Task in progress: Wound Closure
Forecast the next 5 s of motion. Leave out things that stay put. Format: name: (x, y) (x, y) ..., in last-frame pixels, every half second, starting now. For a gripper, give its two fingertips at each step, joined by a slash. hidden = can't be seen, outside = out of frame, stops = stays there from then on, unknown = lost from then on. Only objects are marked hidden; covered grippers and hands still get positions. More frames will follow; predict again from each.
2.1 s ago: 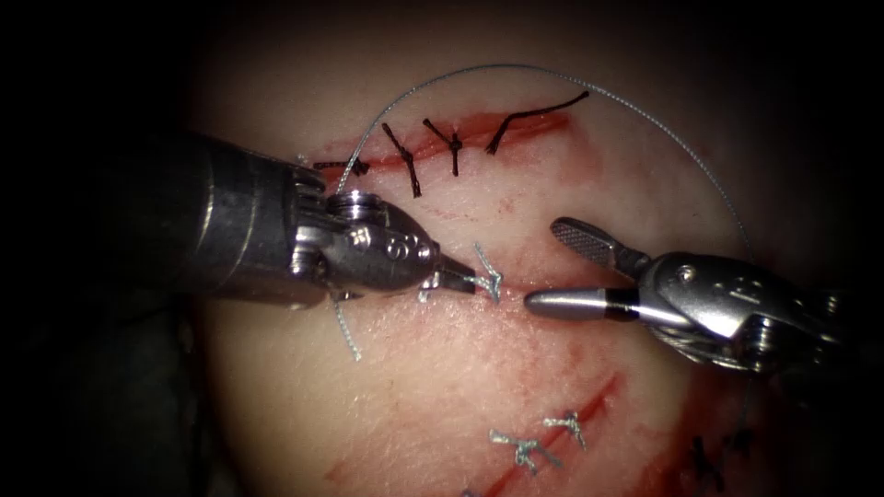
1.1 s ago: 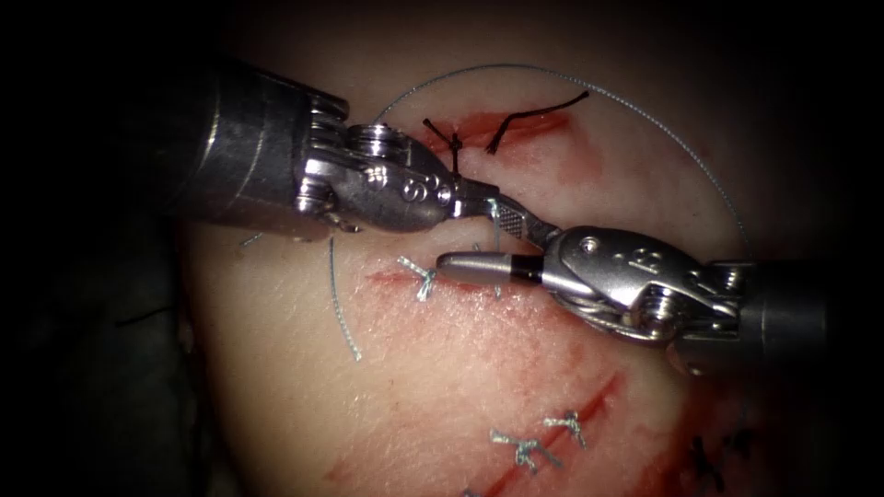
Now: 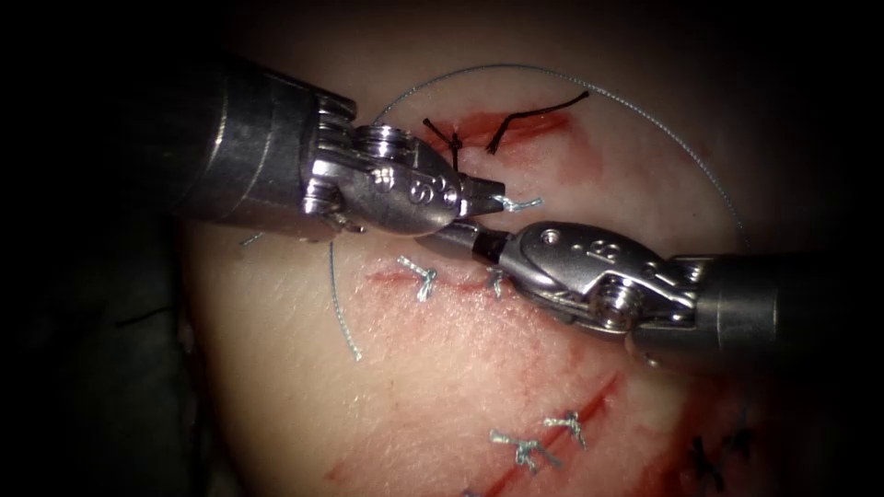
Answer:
short blue suture offcut: (519, 204) (471, 166) (355, 160) (258, 115) (247, 136) (236, 157) (225, 178) (243, 229) (250, 215) (250, 215) hidden
left gripper: (504, 186)/(503, 206) (457, 156)/(456, 171) (341, 150)/(341, 166) (254, 109)/(294, 213) (249, 129)/(274, 243) (244, 150)/(254, 274) (239, 170)/(233, 305) (252, 191)/(252, 314) (247, 140)/(255, 276) (379, 209)/(387, 318) (738, 391)/(731, 396)
right gripper: (414, 236)/(427, 222) (445, 196)/(454, 181) (559, 170)/(597, 116) (546, 195)/(586, 139) (540, 202)/(581, 146) (534, 209)/(576, 153) (528, 217)/(570, 160) (520, 223)/(563, 165) (522, 224)/(566, 166) (530, 224)/(575, 166) outside

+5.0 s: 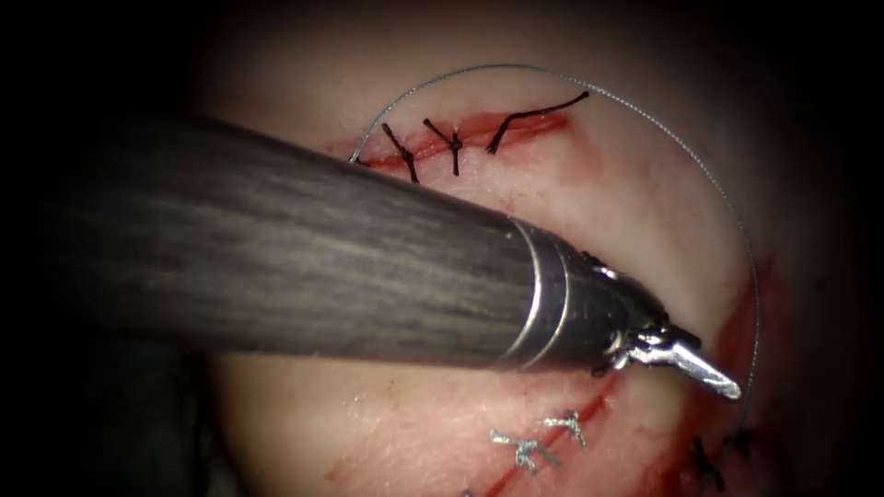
curved suture needle: hidden hidden hidden hidden hidden hidden hidden hidden (236, 449) (276, 388) (316, 328)
long blue suture thread: (552, 200) (552, 200) (549, 201) (476, 201) (404, 201) (381, 202) (395, 196) (427, 183) (459, 170) (468, 157) (477, 143)
left gripper: (738, 391)/(731, 396) (760, 367)/(727, 378) (763, 384)/(750, 393) (641, 158)/(636, 163) outside outside outside outside (236, 112)/(251, 54) (266, 188)/(270, 156) (296, 264)/(288, 259)
right gripper: outside outside (779, 44)/(802, 22) (765, 69)/(792, 39) (622, 224)/(647, 179) (454, 367)/(480, 311) (458, 310)/(485, 268) (582, 168)/(599, 154) (706, 25)/(713, 40) outside outside

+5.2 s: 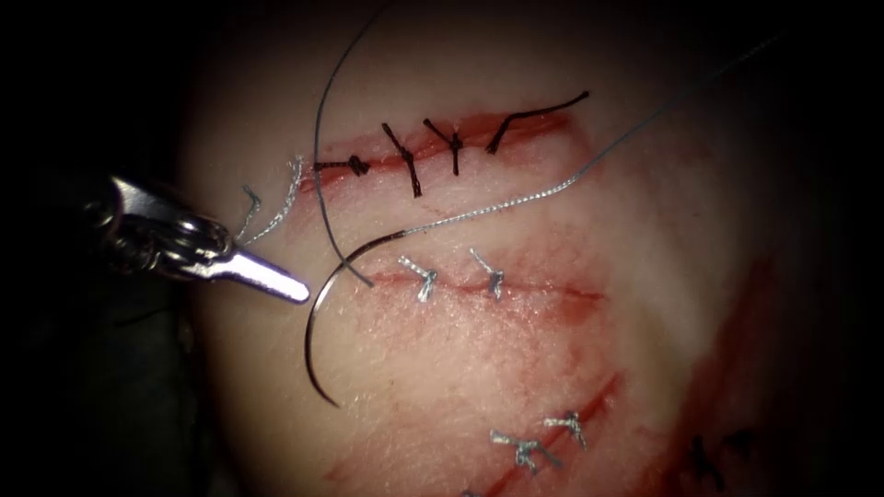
curved suture needle: (331, 304) (326, 318) (336, 270) (376, 232) (453, 268) (503, 302) (520, 313) (518, 302) (522, 312) (524, 315) (572, 257)
long blue suture thread: (481, 138) (476, 150) (428, 105) (393, 83) (431, 93) (468, 98) (480, 102) (478, 101) (483, 109) stops
left gripper: (308, 294)/(296, 300) (323, 321)/(315, 327) (340, 292)/(335, 301) (381, 264)/(376, 277) (459, 301)/(453, 313) (509, 335)/(503, 347) (526, 343)/(520, 357) (526, 329)/(521, 340) (532, 335)/(526, 347) (533, 340)/(528, 351) (512, 297)/(508, 310)
right gripper: outside outside outside (668, 231)/(663, 156) (602, 242)/(612, 180) (553, 261)/(574, 205) (545, 274)/(567, 218) (528, 271)/(552, 215) (511, 248)/(524, 222) (504, 254)/(533, 202) (565, 192)/(588, 153)

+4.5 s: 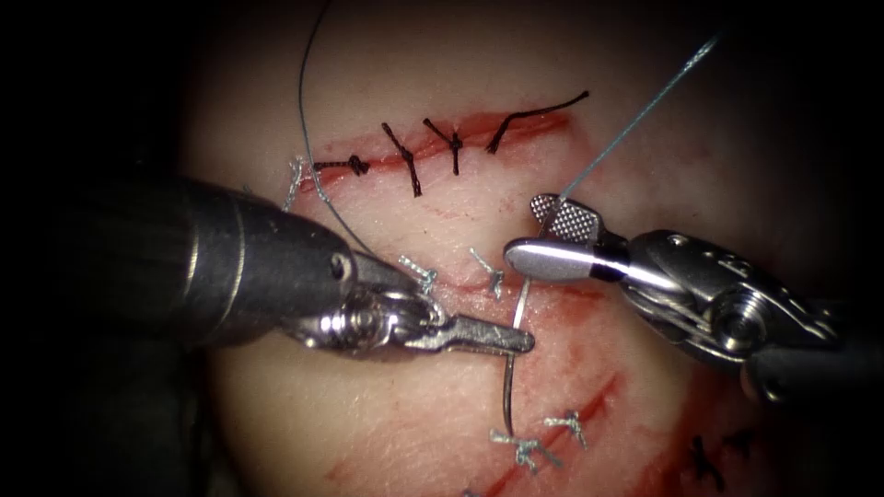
curved suture needle: (524, 315) (572, 257) (620, 199) (655, 156) (639, 167) (624, 178) (605, 192) (587, 217) (574, 231) stops
long blue suture thread: (483, 110) (481, 108) (479, 105) (479, 107) (488, 124) (490, 131) (524, 176) (546, 232) (543, 255) stops
left gripper: (533, 340)/(528, 351) (512, 297)/(508, 310) (492, 255)/(489, 270) (491, 237)/(490, 253) (570, 317)/(571, 330) (572, 331)/(574, 343) (557, 323)/(559, 336) (550, 318)/(553, 331) stops
right gripper: (504, 254)/(533, 202) (565, 192)/(588, 153) (626, 131)/(643, 105) (671, 83)/(684, 67) (653, 92)/(671, 72) (637, 102)/(656, 81) (609, 129)/(626, 108) (585, 173)/(603, 153) (570, 194)/(588, 174) stops

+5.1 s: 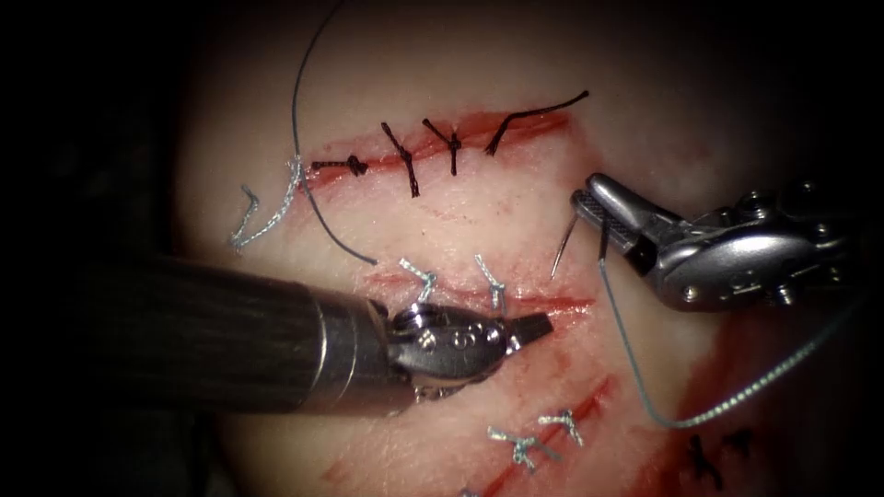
curved suture needle: (579, 232) (570, 244) (557, 269) (559, 269) (561, 269) (562, 264) (559, 263) (551, 281) (546, 299) (551, 289) (553, 284)
long blue suture thread: (544, 255) (541, 265) (537, 282) (539, 283) (540, 284) (546, 269) (545, 235) (528, 184) (506, 156) (498, 140) (499, 135)
left gripper: (548, 318)/(551, 330) (547, 318)/(550, 330) (546, 318)/(548, 330) (539, 322)/(542, 335) (533, 327)/(536, 340) (532, 327)/(535, 340) (531, 328)/(534, 340) (530, 328)/(533, 340) (527, 323)/(533, 347) (525, 319)/(530, 362) (530, 313)/(521, 366)
right gripper: (575, 196)/(591, 178) (564, 213)/(580, 193) (547, 239)/(562, 220) (549, 235)/(564, 216) (551, 232)/(566, 213) (549, 229)/(561, 208) (546, 222)/(555, 199) (536, 224)/(543, 200) (530, 236)/(535, 216) (535, 229)/(540, 210) (538, 225)/(543, 206)

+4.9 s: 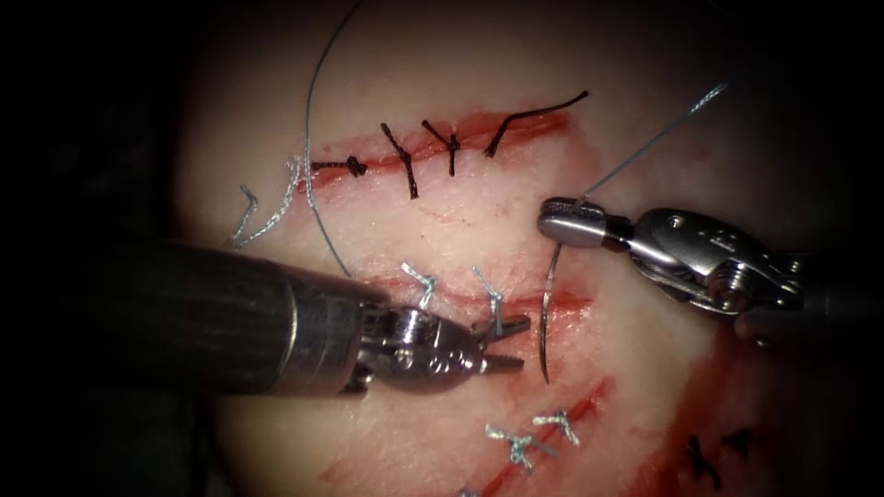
curved suture needle: (554, 283) (551, 287) (541, 284) (536, 292) (557, 273) (550, 184) (432, 165) (313, 146) (224, 154) (295, 278) (299, 286)
long blue suture thread: (499, 134) (499, 137) (482, 127) (472, 125) (501, 152) (513, 168) (494, 203) (475, 239) (462, 269) (480, 269) (483, 278)
left gripper: (529, 323)/(524, 364) (533, 284)/(514, 370) (555, 305)/(545, 360) (577, 329)/(578, 352) (586, 259)/(590, 277) (568, 129)/(565, 144) (433, 105)/(429, 120) (299, 80)/(294, 95) (203, 87)/(197, 101) (305, 226)/(301, 241) (311, 239)/(306, 254)
right gripper: (539, 224)/(543, 206) (536, 228)/(542, 208) (537, 254)/(547, 207) (544, 276)/(558, 203) (538, 256)/(548, 205) (502, 241)/(504, 228) (544, 285)/(548, 271) (587, 330)/(591, 314) (619, 364)/(628, 345) (574, 338)/(600, 322) (593, 360)/(600, 353)

